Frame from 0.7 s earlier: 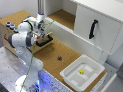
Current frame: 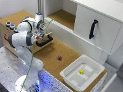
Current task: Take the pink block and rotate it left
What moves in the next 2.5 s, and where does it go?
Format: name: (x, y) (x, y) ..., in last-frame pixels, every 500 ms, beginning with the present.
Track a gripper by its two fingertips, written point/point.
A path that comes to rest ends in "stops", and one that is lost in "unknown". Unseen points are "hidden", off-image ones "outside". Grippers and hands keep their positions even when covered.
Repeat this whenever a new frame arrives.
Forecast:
pink block: (37, 38) (39, 36) (41, 34) (42, 33) (43, 33) (43, 34)
gripper: (41, 37)/(36, 35) (40, 34)/(37, 33) (41, 30)/(39, 30) (45, 31)/(43, 32) (45, 30)/(43, 32) (45, 30)/(42, 32)

